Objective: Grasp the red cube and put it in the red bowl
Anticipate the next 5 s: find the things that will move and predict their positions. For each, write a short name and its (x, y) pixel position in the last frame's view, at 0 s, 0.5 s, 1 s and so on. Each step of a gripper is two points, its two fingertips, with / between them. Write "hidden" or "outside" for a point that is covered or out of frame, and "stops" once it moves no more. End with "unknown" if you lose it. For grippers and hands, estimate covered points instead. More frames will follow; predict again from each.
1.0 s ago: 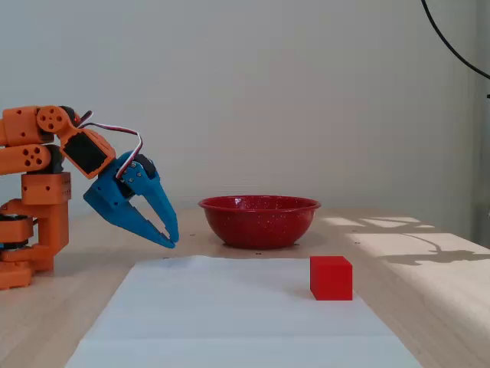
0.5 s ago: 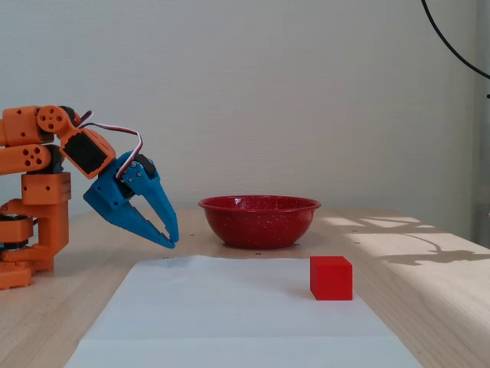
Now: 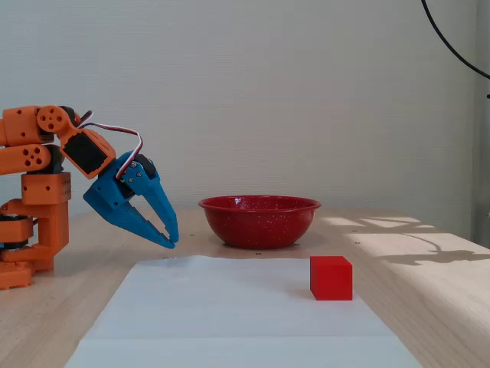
red cube: (331, 278) (331, 278) (331, 278) (331, 278) (331, 278) (331, 278) (331, 278) (331, 278) (331, 278) (327, 277) (309, 268)
blue gripper: (173, 247)/(177, 241) (148, 230)/(153, 225) (173, 186)/(180, 182) (222, 181)/(238, 177) (254, 203)/(296, 194) (266, 231)/(341, 207) (278, 257)/(378, 221) (284, 270)/(375, 241) (291, 284)/(372, 262) (294, 293)/(364, 278) (285, 284)/(336, 278)

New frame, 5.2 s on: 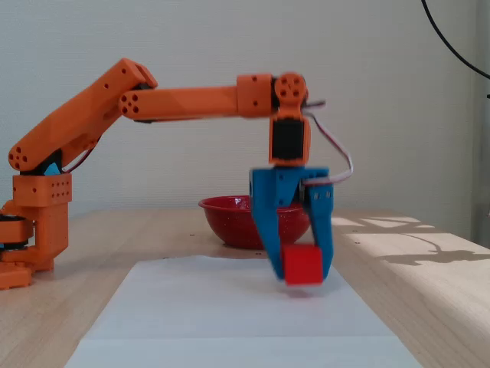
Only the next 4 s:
red cube: (302, 265) (275, 140) (243, 119) (248, 149) (276, 216) hidden hidden hidden hidden
blue gripper: (281, 280)/(325, 278) (259, 160)/(299, 151) (231, 137)/(263, 125) (231, 151)/(258, 136) (231, 159)/(262, 138) (234, 148)/(238, 143) (211, 141)/(215, 135) (200, 201)/(203, 195) (198, 221)/(200, 213)

